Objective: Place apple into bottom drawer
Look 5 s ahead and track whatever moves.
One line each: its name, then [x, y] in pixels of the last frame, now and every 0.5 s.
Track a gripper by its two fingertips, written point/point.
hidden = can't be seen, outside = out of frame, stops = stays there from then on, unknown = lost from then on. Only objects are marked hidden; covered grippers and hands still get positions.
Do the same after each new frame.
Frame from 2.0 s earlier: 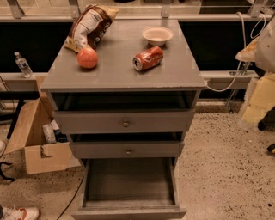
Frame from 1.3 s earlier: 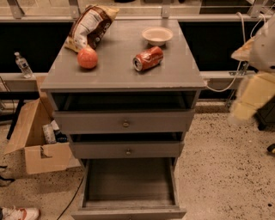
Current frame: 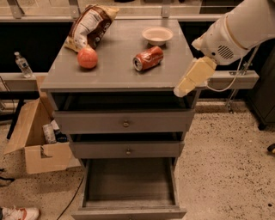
robot gripper: [177, 92]/[193, 44] [149, 80]/[166, 41] [126, 71]/[143, 34] [110, 67]/[127, 33] [101, 64]/[119, 32] [91, 66]/[108, 35] [83, 67]/[100, 37] [77, 67]/[91, 42] [74, 65]/[83, 51] [79, 62]/[89, 47] [82, 62]/[92, 47]

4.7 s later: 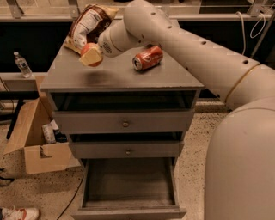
red apple: [92, 55] [93, 57] [93, 58] [102, 73] [107, 94] [109, 110] [112, 115] [119, 128] [129, 148] [135, 160] [136, 163]
robot gripper: [81, 61]/[92, 46] [82, 63]/[92, 47] [82, 65]/[92, 48] [91, 81]/[102, 64] [94, 102]/[107, 85] [96, 117]/[110, 100] [99, 121]/[113, 105] [106, 134]/[119, 118] [118, 154]/[130, 139] [124, 166]/[136, 152] [126, 169]/[138, 155]

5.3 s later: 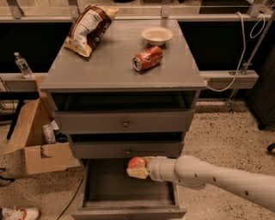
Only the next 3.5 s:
red apple: [137, 166] [140, 171] [139, 172] [137, 176] [137, 178] [138, 179] [139, 180] [132, 192]
robot gripper: [128, 171]/[139, 158] [131, 176]/[141, 163] [131, 176]/[140, 164] [130, 180]/[139, 169] [129, 183]/[138, 171] [130, 182]/[140, 171] [131, 181]/[145, 171] [136, 184]/[154, 170]

